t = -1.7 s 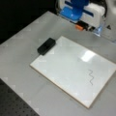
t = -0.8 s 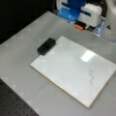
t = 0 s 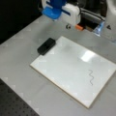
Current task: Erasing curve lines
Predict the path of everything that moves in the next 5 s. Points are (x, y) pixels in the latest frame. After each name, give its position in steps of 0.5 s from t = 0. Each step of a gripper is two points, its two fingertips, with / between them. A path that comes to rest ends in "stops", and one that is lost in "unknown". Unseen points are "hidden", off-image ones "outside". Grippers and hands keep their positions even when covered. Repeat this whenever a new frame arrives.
gripper: (55, 21)/(67, 28) (46, 21)/(57, 28) (37, 24)/(48, 31) (35, 25)/(46, 31) (35, 31)/(46, 37) (36, 33)/(47, 39) (37, 36)/(48, 41) (38, 39)/(49, 44) (39, 40)/(49, 45) (41, 41)/(51, 46) (42, 42)/(52, 47)

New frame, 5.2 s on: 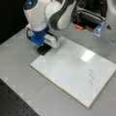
black whiteboard eraser: (46, 46) (46, 46) (46, 46) (46, 47) (46, 47) (46, 47) (46, 46) (46, 42) (49, 42) (56, 44) (67, 47)
gripper: (43, 42)/(52, 48) (44, 44)/(53, 49) (44, 44)/(53, 49) (45, 45)/(51, 48) (45, 45)/(51, 48) (45, 45)/(51, 48) (45, 44)/(51, 47) (46, 40)/(51, 44) (49, 38)/(54, 42) (57, 40)/(61, 45) (72, 38)/(78, 44)

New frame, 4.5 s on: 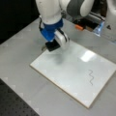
black whiteboard eraser: (56, 44) (67, 47) (79, 50) (86, 53) (87, 57) (89, 62) (88, 65) (87, 68) (87, 68) (87, 69) (87, 70)
gripper: (57, 40)/(61, 45) (72, 38)/(78, 44) (86, 44)/(91, 50) (87, 49)/(92, 54) (89, 54)/(92, 60) (91, 58)/(93, 65) (89, 61)/(91, 68) (88, 64)/(90, 70) (88, 65)/(90, 70) (88, 65)/(91, 71) (88, 66)/(91, 72)

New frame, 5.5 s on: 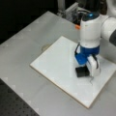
black whiteboard eraser: (87, 71) (87, 73) (88, 75) (89, 80) (89, 84) (89, 90) (90, 92) (85, 86) (78, 78) (70, 68) (63, 60)
gripper: (88, 68)/(91, 73) (88, 69)/(91, 75) (89, 72)/(92, 78) (90, 76)/(93, 83) (90, 80)/(93, 87) (90, 86)/(93, 93) (91, 89)/(94, 97) (87, 84)/(90, 91) (80, 74)/(83, 81) (72, 64)/(76, 70) (64, 55)/(69, 60)

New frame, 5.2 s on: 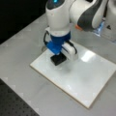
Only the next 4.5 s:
black whiteboard eraser: (61, 57) (49, 46) (46, 44) (42, 44) (42, 45) (42, 47) (42, 48) stops
gripper: (61, 53)/(67, 58) (50, 43)/(56, 47) (45, 40)/(52, 44) (41, 41)/(47, 44) (39, 43)/(46, 46) (40, 45)/(46, 48) (40, 45)/(46, 48) (39, 43)/(49, 48) (42, 37)/(51, 42) (47, 32)/(57, 38)

